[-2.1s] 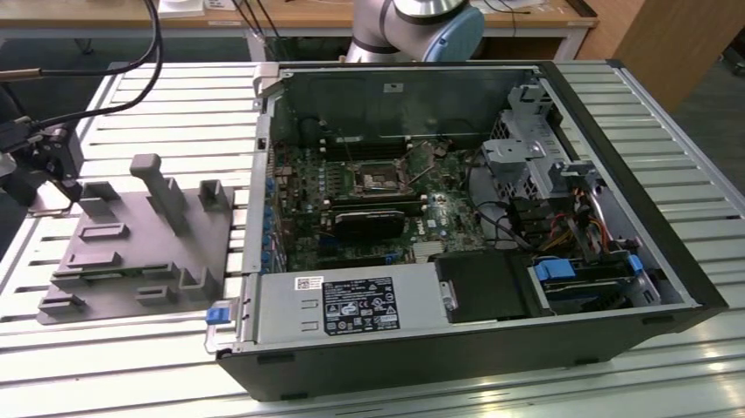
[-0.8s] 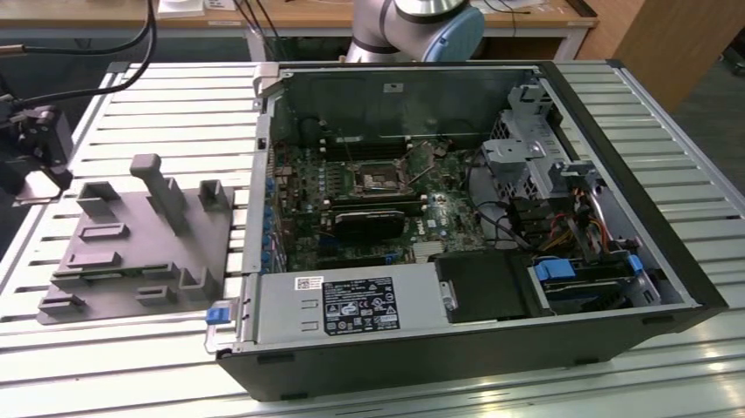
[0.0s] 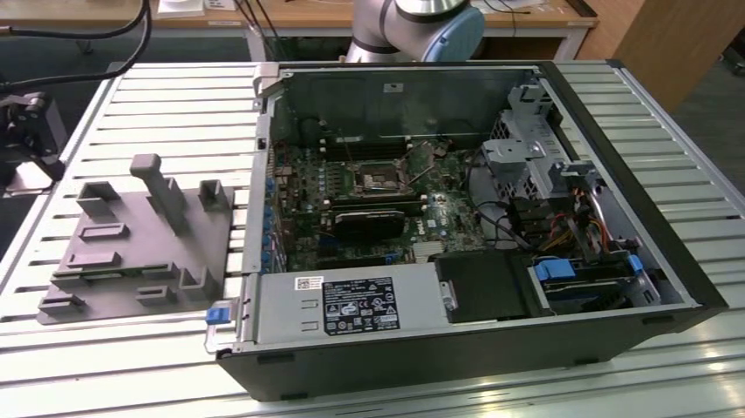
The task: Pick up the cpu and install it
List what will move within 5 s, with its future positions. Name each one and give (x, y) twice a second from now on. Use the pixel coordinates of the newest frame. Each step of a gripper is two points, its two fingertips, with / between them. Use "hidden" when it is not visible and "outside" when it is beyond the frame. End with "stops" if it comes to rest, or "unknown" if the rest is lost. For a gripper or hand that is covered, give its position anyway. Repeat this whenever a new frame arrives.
silver square CPU: (29, 178) (24, 172) (19, 167) (14, 161) (9, 156) (6, 150) (3, 145) (1, 139) (0, 132) (0, 127) hidden
gripper: (60, 185)/(17, 189) (54, 177)/(10, 181) (48, 171)/(3, 174) (44, 166)/outside (41, 162)/outside (39, 159)/outside (36, 155)/outside (30, 148)/outside (21, 137)/outside (10, 125)/outside outside

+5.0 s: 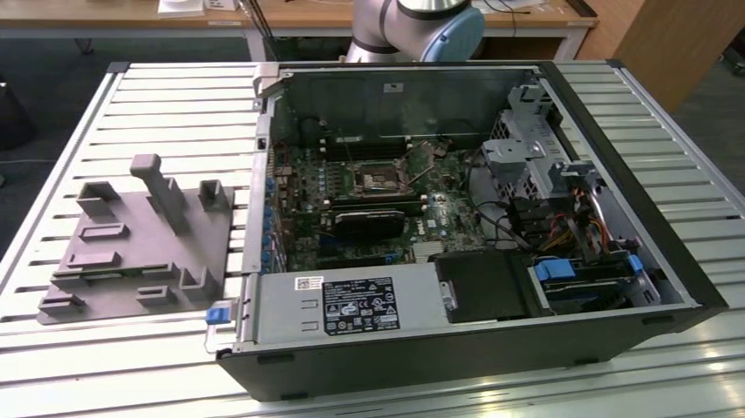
silver square CPU: hidden hidden hidden hidden (0, 89) (4, 89) (9, 88) (18, 87) (27, 87) (35, 87) (44, 87)
gripper: outside outside (11, 103)/outside (23, 102)/outside (32, 101)/outside (39, 100)/outside (46, 100)/outside (54, 99)/(2, 102) (63, 99)/(11, 102) (73, 99)/(22, 102) (82, 98)/(30, 101)

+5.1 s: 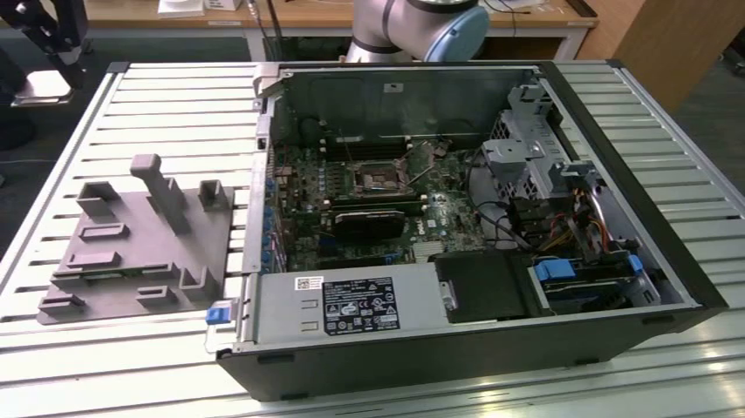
silver square CPU: (45, 87) (53, 87) (61, 86) (69, 86) (76, 86) (86, 86) (96, 85) (106, 85) (114, 85) (122, 85) (130, 84)
gripper: (83, 98)/(32, 101) (91, 98)/(40, 101) (99, 98)/(49, 101) (107, 97)/(57, 100) (114, 97)/(64, 100) (123, 97)/(73, 99) (131, 96)/(82, 99) (140, 96)/(90, 99) (148, 96)/(99, 99) (154, 96)/(106, 98) (160, 96)/(112, 98)

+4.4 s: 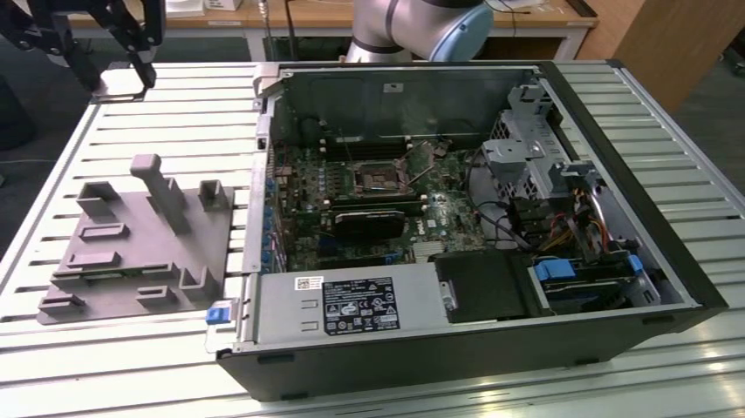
silver square CPU: (120, 85) (128, 84) (137, 84) (145, 83) (154, 82) (165, 80) (176, 79) (187, 77) (197, 75) (208, 74) (217, 73)
gripper: (153, 96)/(105, 98) (159, 96)/(110, 98) (165, 95)/(117, 98) (175, 95)/(127, 98) (187, 94)/(139, 97) (198, 92)/(151, 94) (209, 89)/(162, 91) (217, 87)/(171, 89) (227, 85)/(182, 88) (237, 85)/(192, 87) (245, 84)/(200, 86)

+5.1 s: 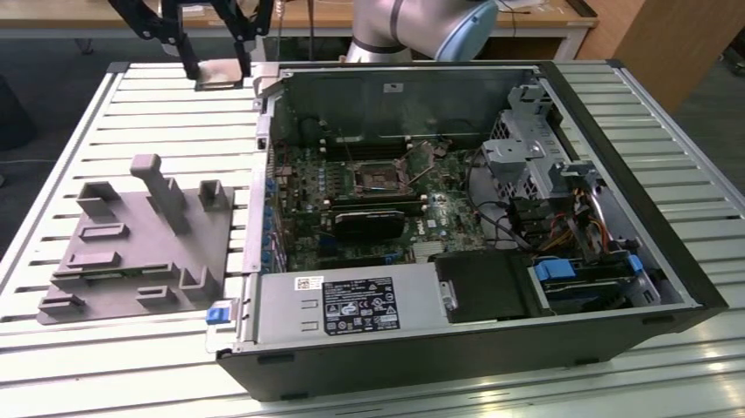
silver square CPU: (219, 73) (227, 72) (234, 71) (242, 68) (252, 65) (261, 62) (270, 60) (283, 59) (298, 57) (314, 56) (329, 55)
gripper: (246, 84)/(202, 86) (253, 82)/(209, 85) (261, 81)/(217, 83) (268, 78)/(225, 80) (276, 74)/(233, 76) (284, 71)/(242, 73) (295, 69)/(254, 71) (309, 69)/(268, 71) (324, 67)/(284, 69) (337, 65)/(297, 67) (349, 65)/(311, 67)

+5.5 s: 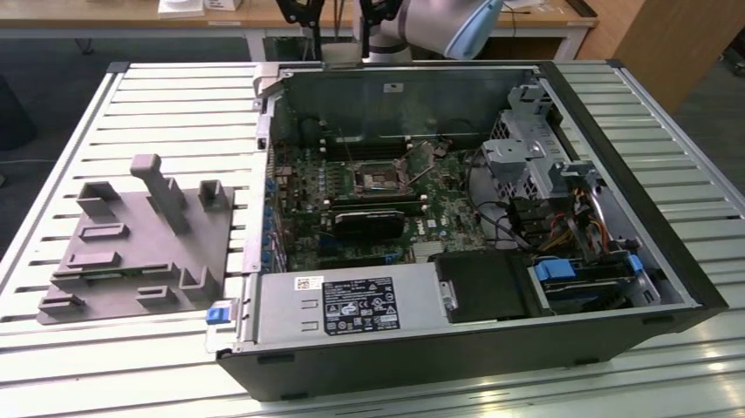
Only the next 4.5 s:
silver square CPU: (341, 55) (356, 55) (368, 55) (371, 55) stops
gripper: (363, 64)/(325, 66) (377, 64)/(338, 66) (387, 64)/(349, 66) (389, 64)/(352, 66) (391, 65)/(353, 65) (392, 66)/(353, 65) stops

